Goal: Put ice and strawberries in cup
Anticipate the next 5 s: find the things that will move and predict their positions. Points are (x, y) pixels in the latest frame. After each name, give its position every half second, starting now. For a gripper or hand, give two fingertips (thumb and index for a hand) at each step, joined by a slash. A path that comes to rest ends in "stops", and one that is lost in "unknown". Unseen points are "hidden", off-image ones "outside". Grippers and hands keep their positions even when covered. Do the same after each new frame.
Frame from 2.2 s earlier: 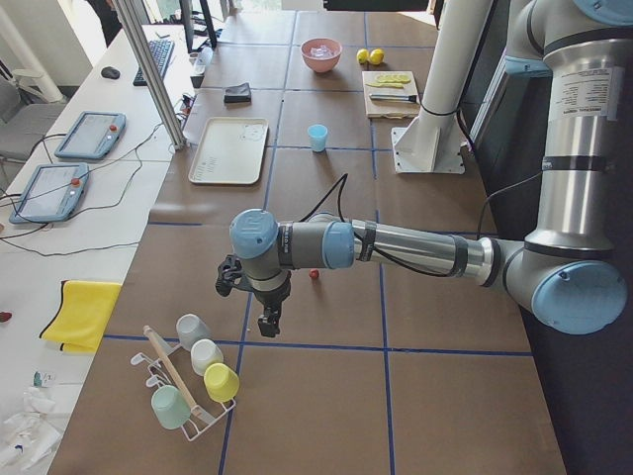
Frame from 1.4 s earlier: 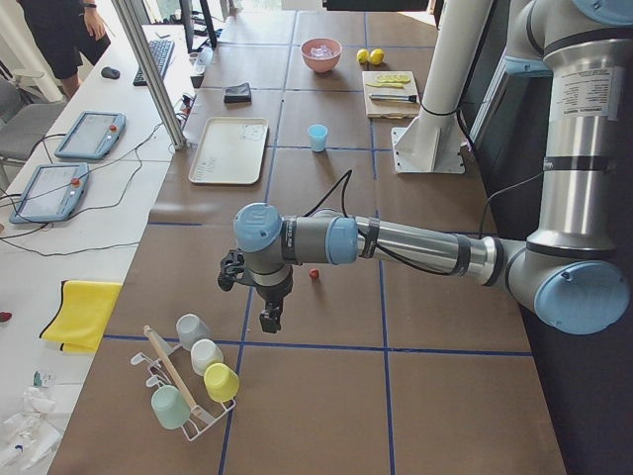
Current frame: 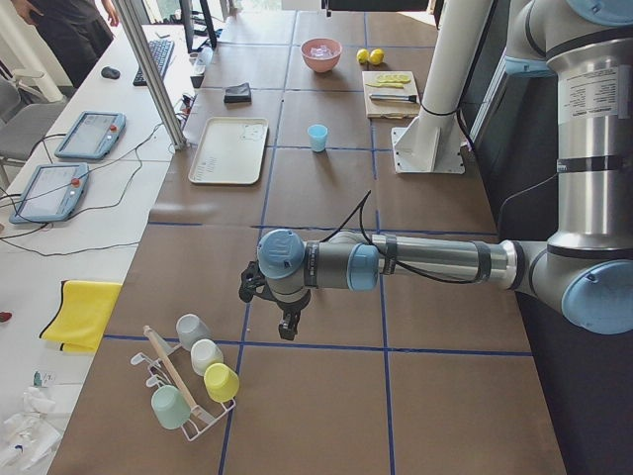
clear ice cube: (326, 51) (326, 51) (326, 51) (326, 51) (326, 51) (326, 51) (326, 51) (326, 50) (325, 54) (322, 64) (319, 75)
hand on the left: (42, 14)/(36, 25) outside outside outside outside outside outside outside outside outside (110, 68)/(121, 73)
hand on the right: (109, 21)/(114, 26) outside outside outside outside outside outside outside outside outside (96, 60)/(103, 57)
robot's right gripper: (329, 12)/(324, 5) (328, 25)/(323, 17) (330, 43)/(324, 34) (331, 45)/(325, 37) (330, 46)/(325, 38) (330, 48)/(325, 40) (329, 48)/(325, 43) (328, 47)/(326, 44) (330, 38)/(328, 36) (325, 34)/(324, 32) (320, 66)/(319, 65)

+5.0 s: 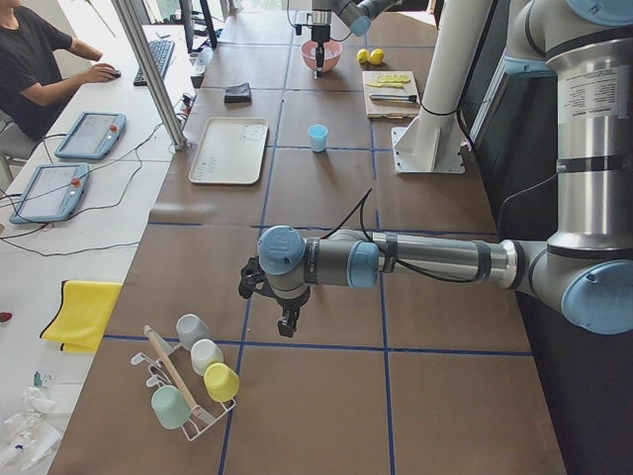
robot's right gripper: (319, 69)/(319, 68) (312, 117)/(312, 115) (313, 128)/(313, 126) (316, 129)/(317, 127) (317, 130)/(318, 127) (319, 121)/(320, 117) (315, 80)/(318, 76) (320, 54)/(321, 47) (326, 48)/(325, 40) stops

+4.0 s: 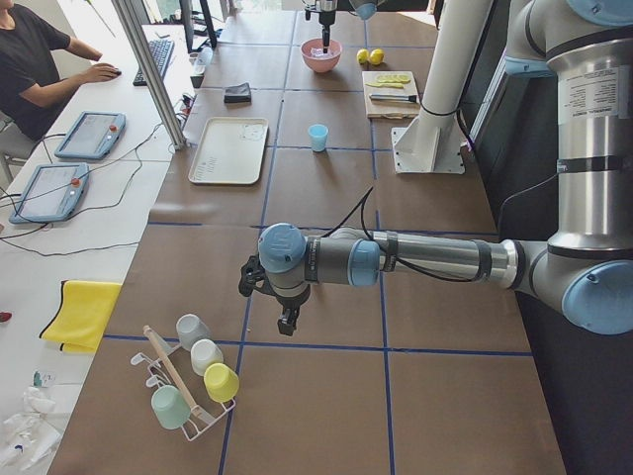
clear ice cube: (322, 53) (322, 53) (322, 53) (322, 53) (321, 50) (320, 46) (319, 42) (315, 39) (314, 58) (315, 85) (315, 106)
hand on the left: (109, 67)/(121, 71) (109, 67)/(121, 71) (109, 67)/(121, 71) (109, 67)/(121, 71) (86, 50)/(96, 50) (62, 31)/(69, 28) (38, 13)/(41, 5) (32, 10)/(32, 3) (30, 11)/(29, 4) stops
hand on the right: (96, 60)/(103, 57) (91, 63)/(99, 59) (86, 66)/(95, 61) (81, 68)/(91, 62) (84, 66)/(94, 62) (88, 65)/(97, 61) (92, 63)/(99, 60) stops
robot's right gripper: (326, 48)/(325, 40) (326, 51)/(325, 43) (325, 52)/(325, 45) (324, 51)/(323, 45) (324, 51)/(323, 46) (324, 49)/(323, 47) (321, 42)/(321, 40) (315, 35)/(316, 34) (311, 57)/(313, 57) (316, 90)/(318, 89) (317, 112)/(319, 110)

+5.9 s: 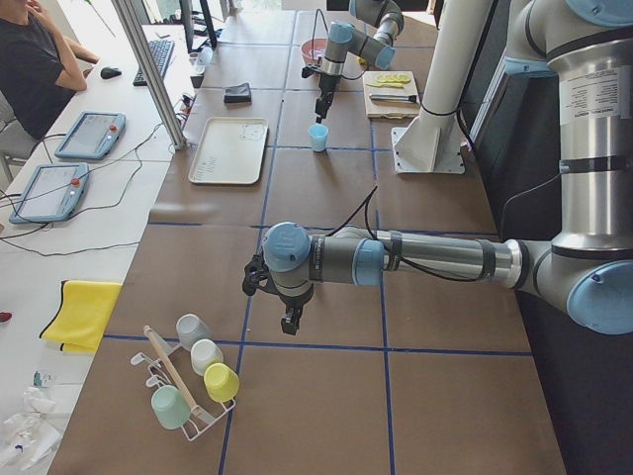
hand on the left: (27, 12)/(28, 4) (27, 12)/(28, 5) (28, 13)/(29, 5) (35, 18)/(37, 11) (68, 42)/(76, 40) (76, 55)/(83, 54) (83, 66)/(90, 66) stops
hand on the right: (93, 62)/(100, 60) (93, 62)/(100, 60) (93, 62)/(100, 60) (93, 62)/(100, 60) (93, 62)/(100, 60) (99, 57)/(105, 52) (102, 53)/(109, 46) (96, 58)/(103, 56) stops
robot's right gripper: (319, 119)/(323, 116) (316, 116)/(322, 110) (311, 88)/(320, 82) (308, 64)/(314, 55) (312, 44)/(315, 34) (313, 48)/(316, 36) (314, 50)/(317, 41) (313, 51)/(316, 42) stops

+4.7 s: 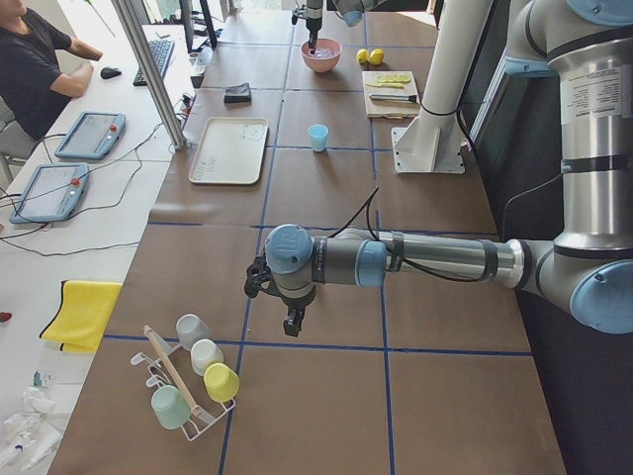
clear ice cube: (314, 52) (314, 60) (315, 67) (317, 79) (322, 106) hidden hidden hidden hidden hidden hidden
robot's left gripper: (298, 327)/(308, 293) (298, 327)/(308, 292) (298, 326)/(308, 292) (298, 327)/(308, 292) (299, 327)/(308, 292) (299, 327)/(308, 292) (299, 326)/(308, 292) (298, 325)/(308, 291) (295, 313)/(302, 280) (300, 293)/(304, 264) (310, 279)/(313, 255)
robot's right gripper: (314, 50)/(315, 47) (313, 45)/(314, 43) (312, 45)/(313, 43) (317, 74)/(318, 72) (322, 111)/(324, 110) (321, 122)/(323, 120) (321, 123)/(323, 121) (317, 117)/(321, 113) (313, 80)/(319, 74) (319, 51)/(321, 43) (321, 44)/(322, 37)

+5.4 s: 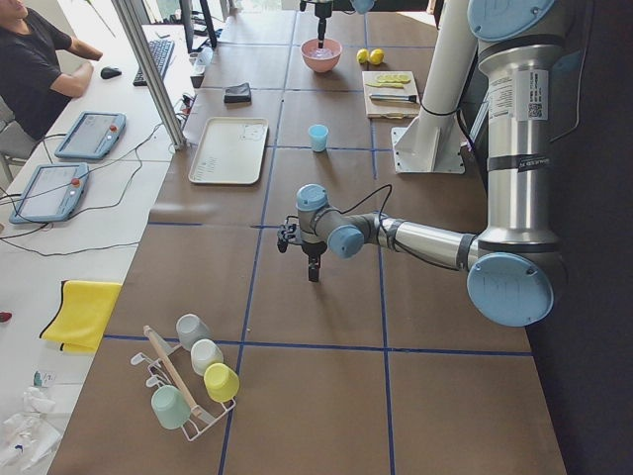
robot's left gripper: (316, 279)/(318, 256) (317, 281)/(319, 261) (313, 281)/(315, 262) (311, 281)/(313, 263) (312, 281)/(314, 264) (313, 283)/(314, 267) (314, 279)/(315, 271) (316, 240)/(317, 232) (311, 167)/(310, 160) (323, 130)/(322, 123) (320, 123)/(318, 117)

